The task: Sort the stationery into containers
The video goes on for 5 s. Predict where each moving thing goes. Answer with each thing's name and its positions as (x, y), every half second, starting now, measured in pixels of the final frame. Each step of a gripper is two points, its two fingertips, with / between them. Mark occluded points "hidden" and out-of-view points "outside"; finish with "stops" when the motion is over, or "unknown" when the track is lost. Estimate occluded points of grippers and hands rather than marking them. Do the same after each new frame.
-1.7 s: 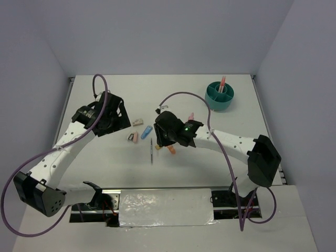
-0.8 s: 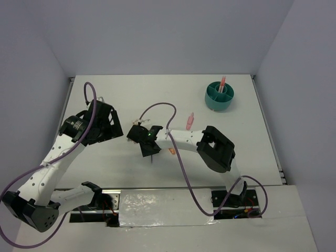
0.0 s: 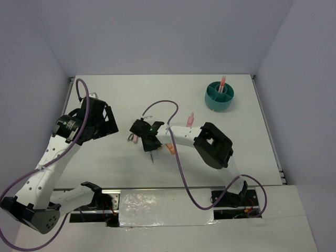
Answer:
slim grey pen: (151, 150) (185, 142) (213, 134) (212, 134) (211, 132) (200, 134) (183, 133) (173, 128) (172, 125) (171, 124) (170, 123)
robot's left gripper: (94, 135)/(114, 128) (119, 140)/(137, 136) (151, 149)/(162, 148) (155, 151)/(162, 150) (154, 153)/(158, 153) (153, 152)/(155, 152) (159, 88)/(160, 88) (167, 95)/(168, 94) (168, 98)/(168, 98) (168, 99)/(168, 99) (166, 100)/(166, 100)
robot's right gripper: (150, 149)/(150, 149) (197, 109)/(197, 109) (214, 133)/(214, 133) (213, 132)/(213, 132) (211, 131)/(211, 131) (204, 131)/(204, 131) (177, 137)/(177, 137) (173, 125)/(173, 125) (171, 122)/(171, 122) (170, 121)/(170, 121) (169, 120)/(169, 120)

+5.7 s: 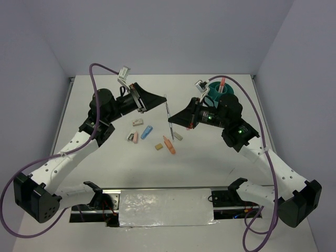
slim grey pen: (170, 121) (169, 120) (169, 121) (169, 120) (168, 119) (167, 120) (167, 119) (166, 116) (165, 110) (164, 105) (164, 102)
clear pen cap: (165, 99) (163, 99) (163, 95) (163, 95) (163, 95) (163, 95) (163, 96) (162, 94) (161, 91) (160, 88) (161, 85)
robot's left gripper: (165, 98)/(166, 98) (163, 98)/(163, 98) (162, 91)/(163, 91) (163, 95)/(164, 95) (163, 95)/(164, 95) (163, 95)/(163, 95) (163, 95)/(163, 95) (162, 97)/(163, 97) (160, 89)/(162, 88) (167, 95)/(168, 96) (169, 94)/(170, 95)
robot's right gripper: (169, 119)/(169, 119) (168, 118)/(168, 118) (168, 120)/(168, 120) (168, 117)/(168, 117) (167, 117)/(167, 117) (167, 118)/(167, 118) (166, 118)/(166, 118) (164, 113)/(164, 113) (162, 103)/(162, 103) (163, 102)/(163, 102) (158, 105)/(159, 103)

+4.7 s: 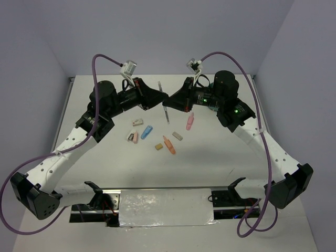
slim grey pen: (164, 103) (165, 102) (165, 103) (165, 102) (162, 97) (161, 95) (172, 94) hidden hidden hidden hidden
robot's left gripper: (168, 95)/(169, 95) (169, 93)/(171, 94) (162, 81)/(171, 90) (166, 84)/(170, 87) (168, 81)/(169, 82) (166, 71)/(167, 72) (162, 74)/(178, 79) (129, 97)/(148, 93) (139, 117)/(156, 116) (132, 119)/(150, 117) (121, 120)/(139, 117)
robot's right gripper: (163, 102)/(163, 102) (158, 104)/(158, 104) (159, 107)/(159, 106) (159, 108)/(159, 107) (158, 102)/(158, 101) (154, 94)/(154, 94) (158, 98)/(158, 98) (212, 78)/(212, 78) (223, 76)/(224, 76) (222, 80)/(231, 82) (215, 75)/(226, 77)

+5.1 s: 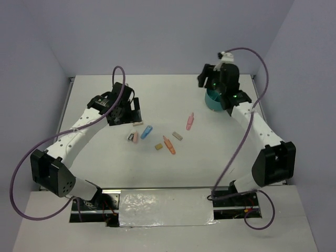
pink mini stapler: (133, 137) (133, 137) (133, 137) hidden (155, 120) (158, 120) (176, 108) (202, 94) (234, 87) (234, 90) (231, 89)
robot's left gripper: (120, 123)/(139, 120) (123, 134)/(138, 135) (125, 137)/(137, 139) (125, 140)/(134, 141) (150, 122)/(156, 125) (155, 123)/(161, 127) (154, 121)/(163, 127) (144, 122)/(159, 128) (142, 130)/(155, 137) (143, 132)/(156, 139) (144, 131)/(157, 138)
robot's right gripper: (199, 78)/(210, 78) (174, 111)/(183, 109) (175, 114)/(184, 111) (174, 114)/(183, 112) (162, 111)/(171, 113) (156, 113)/(165, 114) (157, 115)/(161, 115) (206, 83)/(211, 83) (239, 77)/(244, 77) (232, 85)/(237, 85) (231, 82)/(235, 82)

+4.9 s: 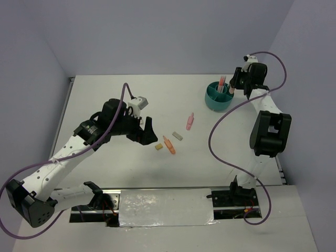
small white staple box: (138, 122) (138, 122) (138, 122) hidden (138, 122) (138, 122) (137, 122) (137, 122) (138, 122) (139, 118) (158, 102)
robot's left gripper: (144, 132)/(157, 139) (144, 132)/(157, 138) (143, 132)/(157, 138) (133, 126)/(150, 127) (138, 126)/(150, 128) (126, 120)/(140, 120) (129, 122)/(144, 119) (131, 123)/(141, 120) (132, 123)/(143, 121) (133, 123)/(143, 121) (154, 102)/(162, 95)
robot's right gripper: (231, 82)/(235, 82) (229, 84)/(234, 84) (229, 83)/(235, 84) (186, 96)/(194, 95) (191, 108)/(199, 107) (193, 116)/(201, 114) (192, 118)/(200, 116) (192, 120)/(200, 117) (191, 120)/(199, 117) (189, 119)/(197, 116) (183, 113)/(191, 111)

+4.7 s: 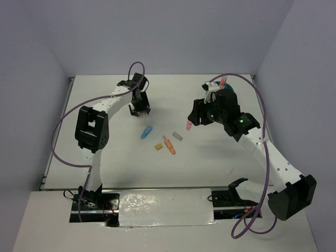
small white staple box: (141, 113) (166, 97) (177, 95) (177, 98) (177, 97) (194, 81) (206, 76) hidden hidden hidden hidden
robot's left gripper: (138, 116)/(148, 113) (165, 100)/(171, 92) (177, 99)/(182, 89) (178, 100)/(183, 90) (176, 101)/(181, 91) (138, 83)/(151, 70) (123, 112)/(140, 105) (117, 123)/(134, 117) (116, 128)/(133, 123) (115, 130)/(133, 126) (115, 131)/(133, 126)
robot's right gripper: (189, 118)/(197, 115) (176, 110)/(184, 110) (174, 98)/(182, 98) (177, 96)/(182, 95) (176, 94)/(178, 94) (194, 80)/(196, 81) (205, 72)/(206, 73) (217, 71)/(219, 72) (216, 76)/(218, 77) (217, 82)/(219, 83) (216, 80)/(222, 83)

